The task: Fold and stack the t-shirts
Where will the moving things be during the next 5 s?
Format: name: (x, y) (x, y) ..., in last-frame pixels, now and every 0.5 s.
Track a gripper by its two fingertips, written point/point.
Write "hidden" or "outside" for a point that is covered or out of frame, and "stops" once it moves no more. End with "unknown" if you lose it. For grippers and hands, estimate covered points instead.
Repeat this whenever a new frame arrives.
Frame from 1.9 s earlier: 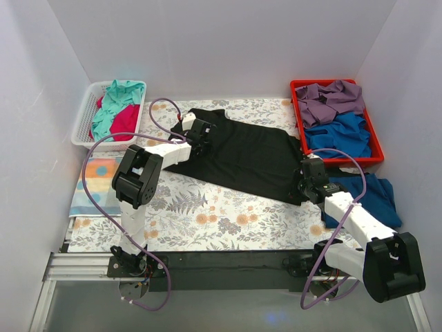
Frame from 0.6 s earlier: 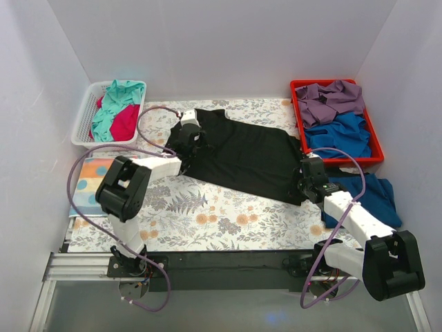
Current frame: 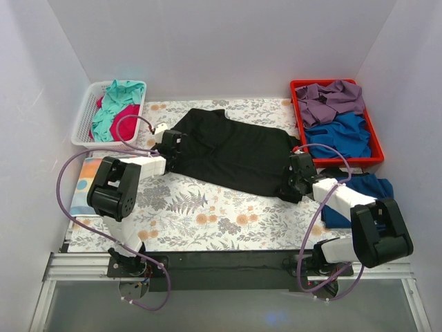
black t-shirt: (235, 155) (231, 156) (223, 175) (222, 180) stops
robot's left gripper: (174, 157)/(177, 155) (168, 167)/(170, 165) (159, 200)/(160, 197) (153, 185)/(155, 183) (166, 189)/(181, 179) (174, 181)/(184, 175) (173, 175)/(184, 169) (178, 171)/(187, 166) (181, 161)/(190, 157) (168, 174)/(177, 169) (163, 205)/(170, 200)
robot's right gripper: (278, 190)/(283, 191) (278, 188)/(282, 189) (283, 198)/(287, 200) (282, 198)/(291, 200) (268, 179)/(290, 180) (267, 178)/(286, 177) (267, 179)/(285, 179) (268, 179)/(286, 179) (269, 181)/(287, 181) (270, 184)/(288, 184) (271, 190)/(288, 190)

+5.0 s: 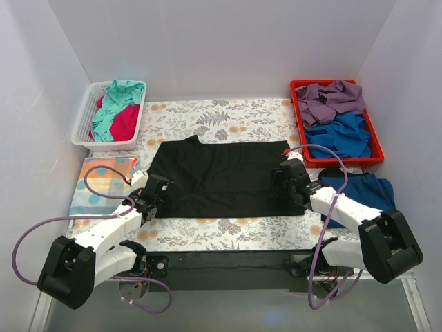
robot's left gripper: (164, 205)/(168, 202) (157, 212)/(158, 212) (154, 201)/(156, 199) (159, 162)/(178, 150) (159, 155)/(176, 144) (160, 155)/(177, 146) (159, 149)/(176, 139) (170, 141)/(183, 135) (176, 141)/(183, 139) (175, 151)/(178, 150) (175, 148)/(175, 148)
robot's right gripper: (271, 190)/(288, 190) (272, 190)/(288, 191) (273, 184)/(290, 185) (272, 142)/(286, 143) (282, 139)/(290, 140) (279, 143)/(287, 144) (285, 145)/(285, 145) (293, 150)/(293, 150) (292, 155)/(292, 155) stops

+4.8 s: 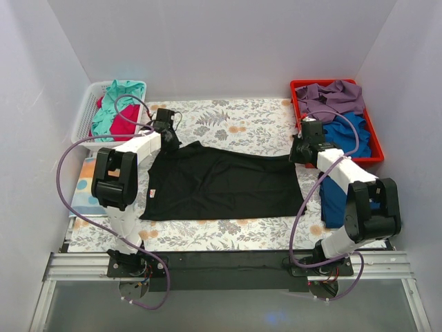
black t-shirt: (222, 184) (222, 185) (223, 192) (222, 194) (222, 194) (222, 194) (222, 194) (222, 195) (222, 195) (222, 193) (221, 187)
robot's left gripper: (176, 149)/(176, 149) (174, 154)/(174, 154) (172, 187)/(178, 184) (168, 181)/(176, 176) (170, 175)/(177, 172) (171, 168)/(178, 165) (174, 167)/(176, 166) (174, 176)/(178, 174) (175, 178)/(175, 178) (170, 170)/(170, 170) (163, 135)/(163, 135)
robot's right gripper: (292, 158)/(292, 158) (293, 157)/(293, 157) (295, 172)/(295, 172) (294, 180)/(294, 180) (293, 181)/(293, 181) (292, 180)/(292, 180) (292, 181)/(292, 181) (293, 181)/(293, 181) (293, 184)/(293, 184) (293, 183)/(293, 183) (291, 152)/(291, 152)

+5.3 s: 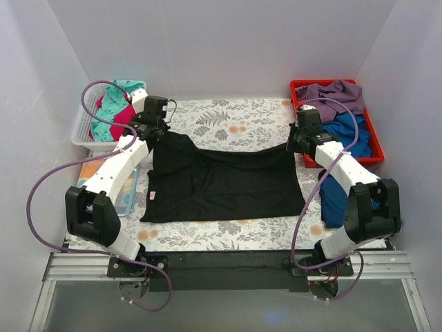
black t-shirt: (221, 182) (220, 178) (221, 179) (222, 182) (223, 191) (224, 193) (224, 194) (224, 194) (224, 190) (225, 185) (225, 182)
robot's left gripper: (158, 129)/(158, 129) (153, 116)/(153, 116) (155, 128)/(155, 128) (153, 136)/(153, 136) (148, 165)/(148, 165) (152, 186)/(152, 186) (146, 187)/(150, 184) (161, 181)/(165, 178) (166, 183)/(170, 180) stops
robot's right gripper: (290, 146)/(290, 146) (287, 141)/(287, 141) (289, 138)/(289, 138) (289, 147)/(289, 147) (293, 167)/(293, 167) (295, 181)/(295, 181) (293, 185)/(301, 187) (288, 169)/(295, 170) (284, 170)/(289, 172) (279, 150)/(284, 151) (281, 157)/(285, 158)

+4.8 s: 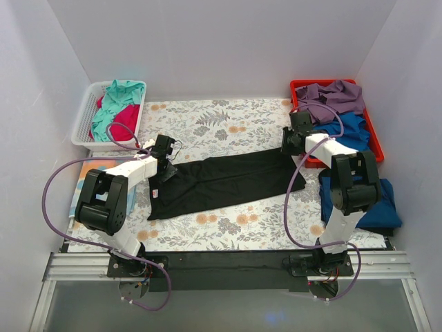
black t-shirt: (225, 182) (225, 182) (225, 187) stops
robot's left gripper: (167, 180)/(171, 178) (167, 181)/(171, 178) (167, 181)/(171, 178) (167, 181)/(171, 178) (174, 181)/(178, 179) (182, 185)/(187, 183) (185, 183)/(188, 182) (186, 178)/(186, 178) (189, 186)/(189, 186) (190, 211)/(193, 211) (179, 200)/(187, 197)
robot's right gripper: (281, 152)/(286, 152) (282, 164)/(285, 164) (288, 177)/(291, 177) (292, 190)/(295, 190) (292, 187)/(295, 187) (293, 189)/(295, 190) (293, 189)/(295, 190) (293, 193)/(295, 193) (293, 190)/(296, 191) (293, 190)/(296, 191) (285, 189)/(287, 190)

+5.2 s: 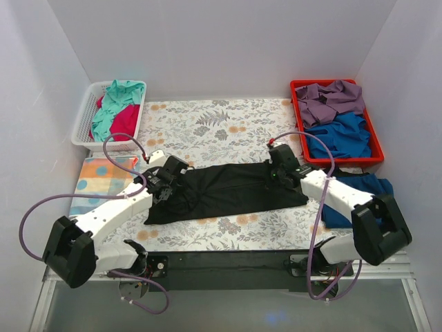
robot's left gripper: (172, 193)/(180, 189) (166, 190)/(172, 186) (159, 192)/(165, 187) (157, 193)/(162, 189) (157, 181)/(161, 178) (160, 173)/(165, 170) (168, 181)/(173, 178) (167, 177)/(172, 174) (166, 175)/(170, 171) (161, 169)/(165, 165) (172, 182)/(177, 179)
robot's right gripper: (264, 184)/(266, 184) (222, 187)/(224, 186) (216, 166)/(218, 165) (231, 166)/(233, 166) (237, 161)/(239, 161) (213, 159)/(215, 159) (198, 180)/(200, 180) (192, 195)/(194, 194) (205, 205)/(207, 204) (261, 178)/(265, 177) (280, 177)/(284, 177)

